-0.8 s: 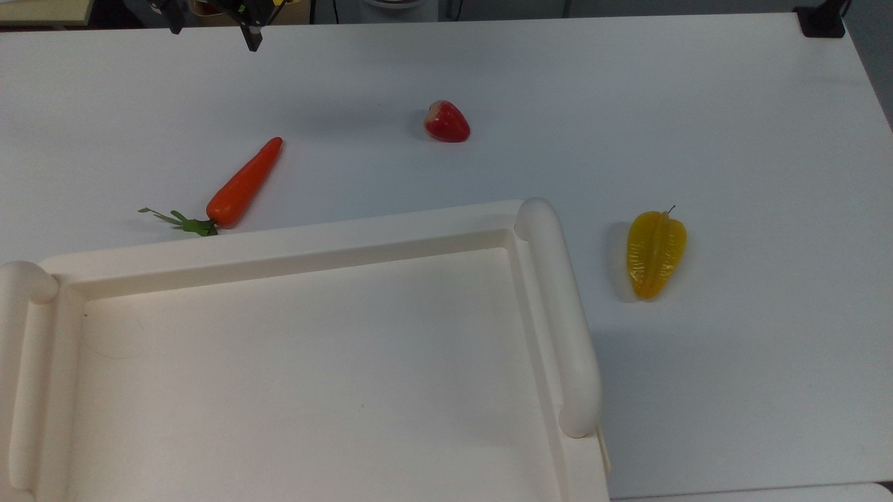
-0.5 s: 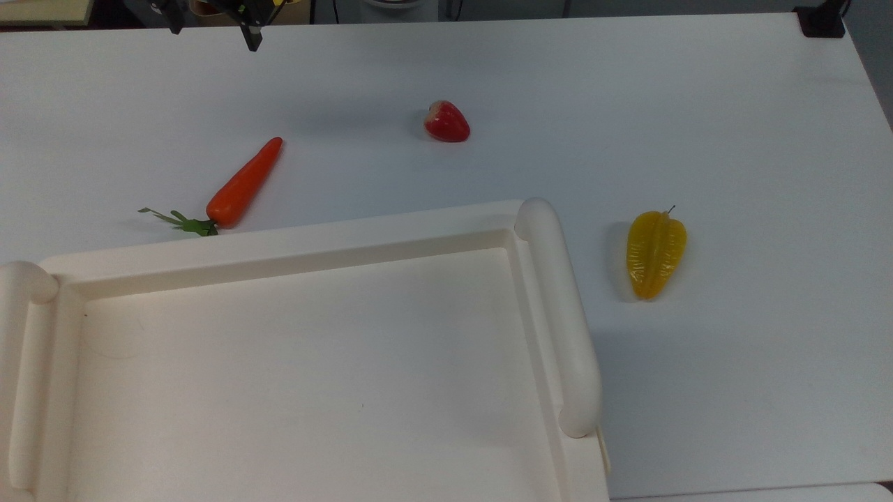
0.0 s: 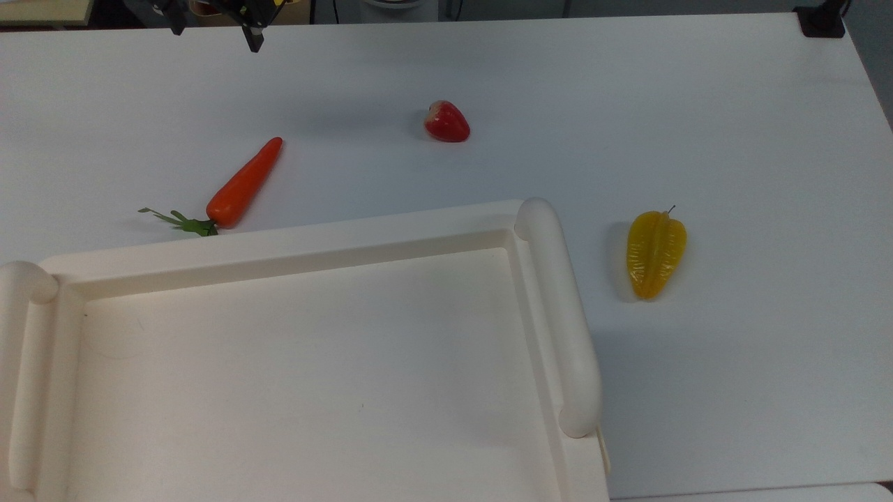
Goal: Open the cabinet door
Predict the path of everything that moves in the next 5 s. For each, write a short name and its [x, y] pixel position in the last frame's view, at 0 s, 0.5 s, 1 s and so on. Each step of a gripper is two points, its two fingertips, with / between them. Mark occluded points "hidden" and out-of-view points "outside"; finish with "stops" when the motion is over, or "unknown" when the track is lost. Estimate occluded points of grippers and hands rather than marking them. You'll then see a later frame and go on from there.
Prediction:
gripper: [191, 39]/[260, 55] [207, 51]/[278, 58] [211, 102]/[288, 99] [292, 172]/[379, 163] [358, 229]/[450, 218] [413, 247]/[465, 240] [416, 270]/[467, 266] [439, 273]/[473, 270] [445, 275]/[461, 274] [444, 269]/[459, 268] [432, 234]/[447, 232]

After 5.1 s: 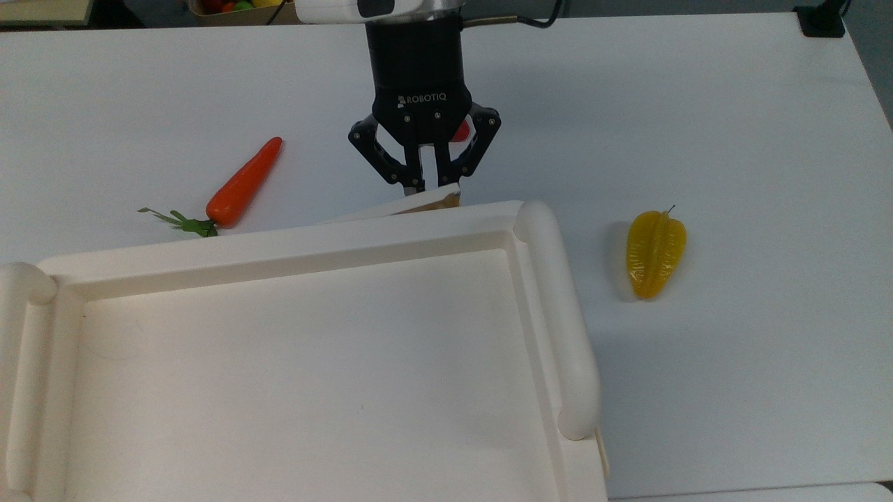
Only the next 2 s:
white cabinet door: [304, 265] [250, 205] [189, 195] [133, 189] [100, 192]
white plastic cabinet: [306, 381] [284, 383] stops
gripper: [428, 227]/[443, 226] [324, 136]/[335, 136] [224, 68]/[284, 76] [203, 29]/[276, 42] [206, 30]/[278, 43]

